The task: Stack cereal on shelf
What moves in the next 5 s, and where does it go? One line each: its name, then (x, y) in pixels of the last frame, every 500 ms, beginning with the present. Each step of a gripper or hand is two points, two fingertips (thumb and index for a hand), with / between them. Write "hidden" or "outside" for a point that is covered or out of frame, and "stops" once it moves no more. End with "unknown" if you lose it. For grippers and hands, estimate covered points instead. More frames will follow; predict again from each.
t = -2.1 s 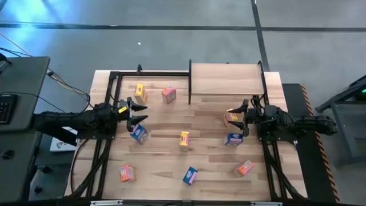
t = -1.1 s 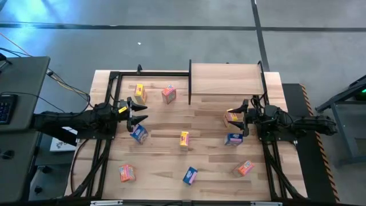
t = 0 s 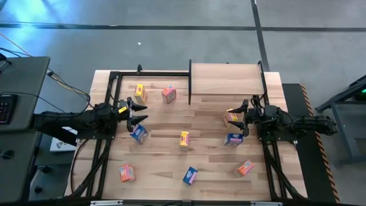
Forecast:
robot's left gripper: (148, 108)/(148, 116) (148, 108)/(148, 116) (148, 108)/(148, 116) (148, 108)/(148, 116) (148, 108)/(148, 116) (148, 108)/(148, 116) (148, 108)/(148, 116) (147, 107)/(148, 115) (146, 104)/(147, 112) (142, 90)/(146, 98) (147, 79)/(153, 85)

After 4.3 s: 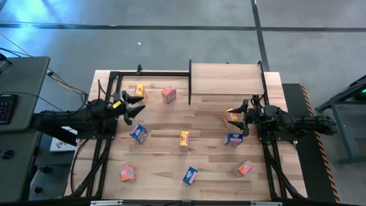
red cereal box: (169, 94) (169, 94) (169, 94) (169, 94) (169, 94) (169, 94) (169, 94) (169, 94) (169, 94) (171, 92) (175, 82)
robot's left gripper: (144, 98)/(145, 105) (144, 83)/(149, 89) (153, 75)/(160, 81) (160, 77)/(167, 82) (163, 80)/(171, 86) (165, 85)/(173, 92) (166, 88)/(173, 95) (167, 89)/(172, 95) (168, 90)/(171, 94) (170, 91)/(173, 94) (171, 80)/(174, 84)

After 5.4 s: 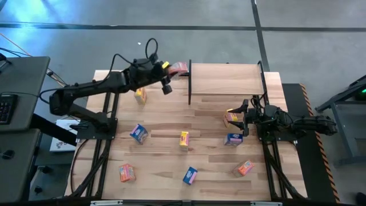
red cereal box: (178, 69) (187, 59) (197, 60) (198, 62) (198, 63) (198, 65) stops
hand on the left: outside outside outside (177, 201)/(178, 194) (176, 200)/(178, 192) (176, 198)/(179, 190) (175, 198)/(179, 189) (174, 198)/(179, 188) (174, 198)/(179, 187) (173, 198)/(178, 186) (170, 198)/(176, 185)
robot's left gripper: (175, 65)/(178, 71) (186, 56)/(188, 62) (197, 57)/(197, 63) (199, 59)/(199, 65) (198, 62)/(199, 67) (198, 63)/(199, 68) (198, 63)/(199, 68) (198, 63)/(199, 69) (198, 62)/(199, 70) (198, 60)/(199, 68) (197, 55)/(198, 63)

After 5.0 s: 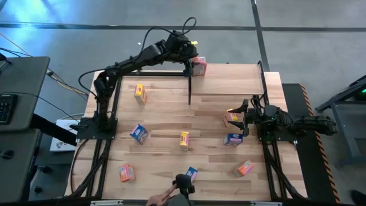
hand on the left: (170, 198)/(176, 185) (163, 202)/(169, 188) outside outside outside outside outside outside outside outside outside
robot's left gripper: (197, 55)/(198, 63) (187, 52)/(189, 60) (176, 64)/(178, 72) (169, 80)/(171, 89) (170, 91)/(171, 100) (172, 99)/(174, 107) stops
robot's right gripper: (227, 121)/(227, 112) (227, 121)/(227, 112) (227, 121)/(227, 112) (227, 121)/(227, 112) (227, 121)/(227, 112) (227, 121)/(227, 112) (227, 121)/(227, 112) (232, 117)/(232, 107) (236, 103)/(238, 94) (233, 103)/(237, 97) (235, 108)/(243, 104)

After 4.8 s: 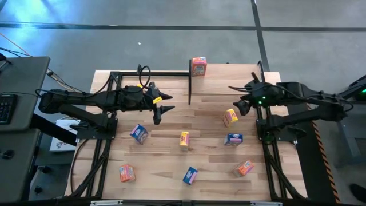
yellow cereal box: (230, 118) (230, 118) (230, 118) (230, 118) (230, 118) (228, 118) (221, 113) (218, 96) (221, 75) (227, 65) (230, 65)
robot's left gripper: (173, 97)/(175, 106) (173, 97)/(175, 106) (173, 97)/(175, 106) (173, 97)/(175, 106) (173, 98)/(175, 106) (173, 98)/(175, 106) (172, 95)/(175, 103) (170, 85)/(173, 93) stops
robot's right gripper: (233, 104)/(240, 99) (233, 116)/(241, 112) (230, 117)/(239, 113) (229, 120)/(237, 115) (230, 120)/(235, 117) (229, 119)/(233, 117) (222, 116)/(226, 112) (220, 99)/(223, 94) (226, 78)/(228, 73) (231, 67)/(232, 61) (232, 70)/(232, 64)

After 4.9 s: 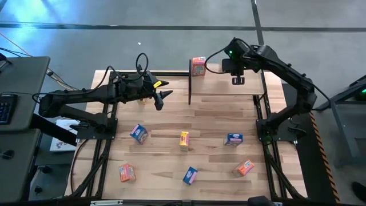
robot's right gripper: (232, 69)/(232, 64) (231, 73)/(231, 67) (231, 72)/(231, 67) (231, 73)/(231, 68) (232, 73)/(231, 66) (231, 73)/(230, 63) (231, 70)/(231, 60) (232, 70)/(232, 60) (234, 81)/(236, 71) (238, 111)/(240, 101) (237, 131)/(239, 121)

